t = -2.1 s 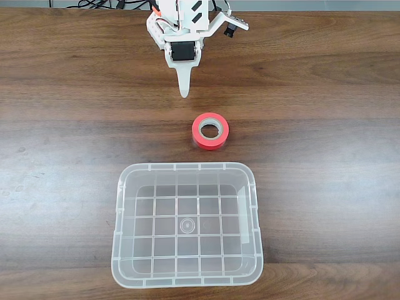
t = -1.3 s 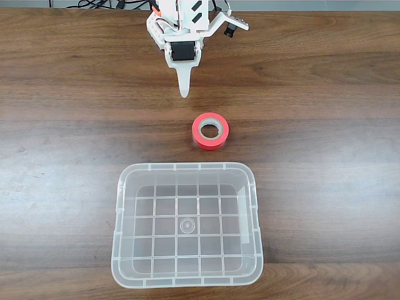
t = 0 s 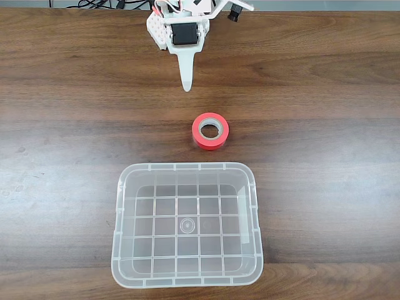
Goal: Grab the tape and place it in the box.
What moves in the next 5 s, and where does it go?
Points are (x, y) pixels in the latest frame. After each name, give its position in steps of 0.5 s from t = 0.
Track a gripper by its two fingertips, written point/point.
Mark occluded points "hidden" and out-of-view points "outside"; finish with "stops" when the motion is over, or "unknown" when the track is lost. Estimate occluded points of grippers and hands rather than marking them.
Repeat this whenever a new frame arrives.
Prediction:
red tape roll: (210, 131) (210, 131) (210, 131) (210, 131) (209, 131) (207, 128) (204, 126) (201, 126) (194, 140) (188, 153) (185, 172)
gripper: (187, 93)/(187, 93) (188, 80)/(188, 80) (217, 101)/(217, 101) (213, 113)/(213, 113) (202, 117)/(206, 126) (197, 112)/(201, 122) (196, 114)/(197, 117) (197, 112)/(198, 115) (203, 93)/(205, 95) (196, 93)/(198, 95) (180, 171)/(181, 174)

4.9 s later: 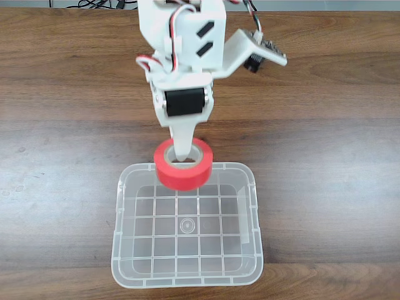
red tape roll: (183, 164) (192, 203) (200, 235) stops
gripper: (180, 151)/(181, 155) (183, 202)/(184, 206) (192, 204)/(195, 215) (192, 202)/(195, 213) (188, 147)/(188, 147) (183, 67)/(183, 67) (181, 86)/(181, 86) (182, 101)/(182, 101) stops

